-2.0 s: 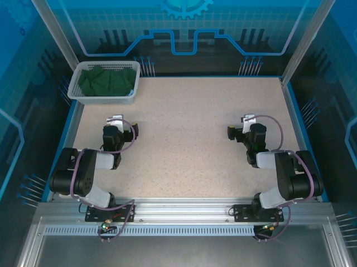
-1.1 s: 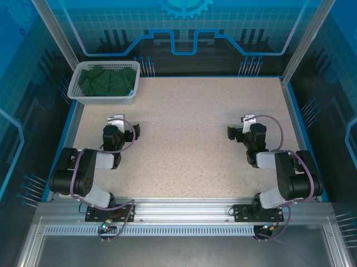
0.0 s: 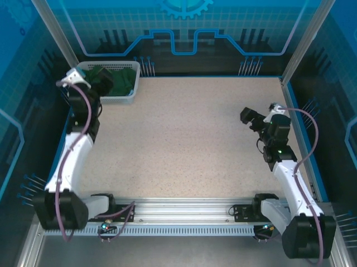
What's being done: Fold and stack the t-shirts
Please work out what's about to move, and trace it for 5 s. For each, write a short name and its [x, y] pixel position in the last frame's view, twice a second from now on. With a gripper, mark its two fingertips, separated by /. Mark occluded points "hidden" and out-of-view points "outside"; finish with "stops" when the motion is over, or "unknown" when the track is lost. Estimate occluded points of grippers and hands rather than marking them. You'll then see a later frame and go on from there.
dark green t-shirt: [107, 82] [107, 82] [107, 82] [107, 82] [107, 82] [107, 80] [107, 77] [152, 84] [216, 136] [230, 154] [230, 155]
robot's left gripper: [74, 84]/[93, 71] [104, 83]/[119, 75] [118, 83]/[121, 82] [117, 81]/[122, 78] [116, 83]/[123, 80] [120, 84]/[120, 84] [103, 56]/[103, 56] [140, 17]/[140, 17] [160, 34]/[171, 34] [147, 109]/[165, 105] [177, 152]/[190, 154]
robot's right gripper: [249, 107]/[265, 117] [194, 128]/[210, 126] [192, 133]/[205, 130] [191, 133]/[204, 130] [191, 132]/[204, 130] [191, 132]/[204, 130] [191, 132]/[204, 130] [197, 119]/[212, 118] [213, 117]/[233, 119] [237, 127]/[255, 136] [239, 150]/[252, 159]

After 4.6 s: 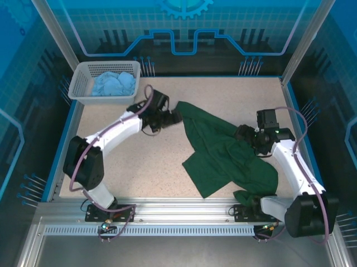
dark green t-shirt: [230, 155] [230, 155] [230, 155] [217, 149] [195, 145] [195, 144] [195, 144] [194, 133] [191, 107] [189, 80] [183, 84]
robot's left gripper: [155, 119]/[172, 117] [179, 155]/[191, 157] [186, 150]/[186, 150] [172, 111]/[172, 111] [160, 115]/[160, 115] [157, 121]/[157, 121] [156, 125]/[156, 125] [155, 125]/[155, 125] [152, 76]/[153, 76] [111, 42]/[111, 42] [95, 38]/[95, 38]
robot's right gripper: [241, 134]/[258, 145] [238, 150]/[250, 158] [242, 149]/[242, 149] [241, 133]/[252, 140] [220, 137]/[230, 143] [203, 138]/[212, 141] [207, 139]/[214, 142] [210, 139]/[210, 139] [234, 101]/[234, 101] [275, 67]/[276, 67] [295, 67]/[296, 67]

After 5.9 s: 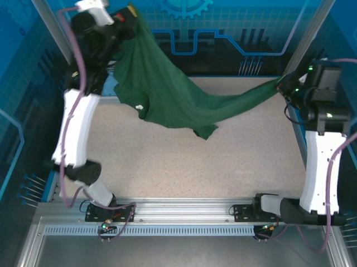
dark green t-shirt: [172, 91] [202, 123] [202, 123] [203, 122] [204, 119] [204, 113] [204, 113] [204, 113] [204, 113] [195, 120] [192, 125]
robot's left gripper: [116, 7]/[116, 7] [147, 79]/[165, 74] [146, 121]/[164, 119] [154, 143]/[168, 140] [173, 102]/[173, 102] [155, 87]/[169, 80] [163, 125]/[171, 121] [179, 131]/[185, 127] [174, 112]/[174, 112] [162, 116]/[163, 116] [185, 123]/[197, 135]
robot's right gripper: [287, 80]/[287, 80] [273, 111]/[273, 111] [263, 112]/[265, 114] [256, 116]/[257, 117] [259, 117]/[259, 117] [262, 114]/[262, 114] [263, 117]/[263, 117] [262, 119]/[262, 119] [260, 118]/[260, 118] [245, 127]/[245, 127] [248, 137]/[248, 137]

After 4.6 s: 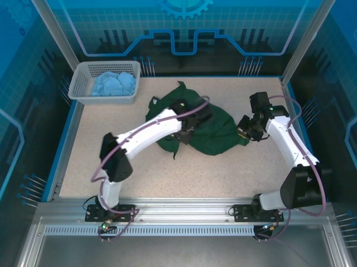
robot's left gripper: [170, 125]/[171, 126] [181, 125]/[194, 137] [151, 155]/[162, 150] [175, 165]/[182, 157] [177, 164]/[181, 158] [176, 163]/[179, 160] [176, 159]/[180, 156] [174, 156]/[179, 152] [176, 155]/[179, 153] [173, 149]/[173, 149] [136, 104]/[136, 104]
robot's right gripper: [244, 133]/[244, 133] [248, 137]/[249, 137] [245, 139]/[246, 139] [245, 148]/[245, 148] [244, 149]/[244, 149] [244, 149]/[244, 149] [245, 148]/[245, 148] [245, 148]/[245, 148] [245, 148]/[245, 148] [248, 147]/[248, 147] [264, 136]/[264, 136]

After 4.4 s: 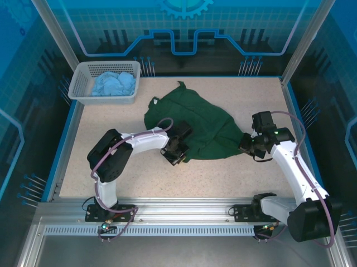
dark green t-shirt: [192, 126] [192, 126] [192, 126] [196, 117] [198, 77] [183, 103] [193, 141] [194, 147] [194, 147] [195, 146] [197, 142]
robot's left gripper: [175, 154]/[176, 153] [143, 110]/[143, 110] [127, 128]/[128, 128] [151, 101]/[151, 100] [152, 38]/[152, 38] [148, 123]/[149, 123] [126, 133]/[130, 132] [119, 113]/[131, 109] [158, 113]/[167, 112] [160, 108]/[167, 107] [153, 101]/[161, 99]
robot's right gripper: [245, 148]/[245, 148] [261, 141]/[261, 141] [260, 142]/[260, 143] [249, 117]/[249, 117] [252, 47]/[252, 47] [246, 133]/[246, 133] [257, 147]/[258, 148] [260, 137]/[268, 145] [230, 118]/[236, 120] [233, 112]/[238, 114] [258, 113]/[263, 116]

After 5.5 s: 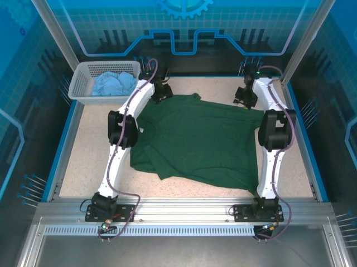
dark green t-shirt: [197, 141] [197, 140] [197, 129] [196, 124] stops
robot's left gripper: [155, 95]/[162, 94] [165, 109]/[172, 108] [164, 96]/[170, 93] [147, 81]/[158, 76] [145, 131]/[156, 125] [137, 148]/[146, 139] [135, 131]/[142, 127] [135, 136]/[142, 132] [136, 137]/[141, 135] [139, 132]/[139, 132] [138, 133]/[139, 133]
robot's right gripper: [240, 103]/[246, 106] [229, 110]/[234, 113] [219, 91]/[223, 96] [224, 77]/[232, 87] [257, 127]/[265, 137] [257, 160]/[265, 169] [261, 160]/[267, 168] [261, 161]/[267, 169] [261, 162]/[267, 169] [261, 162]/[267, 169] [267, 161]/[272, 168]

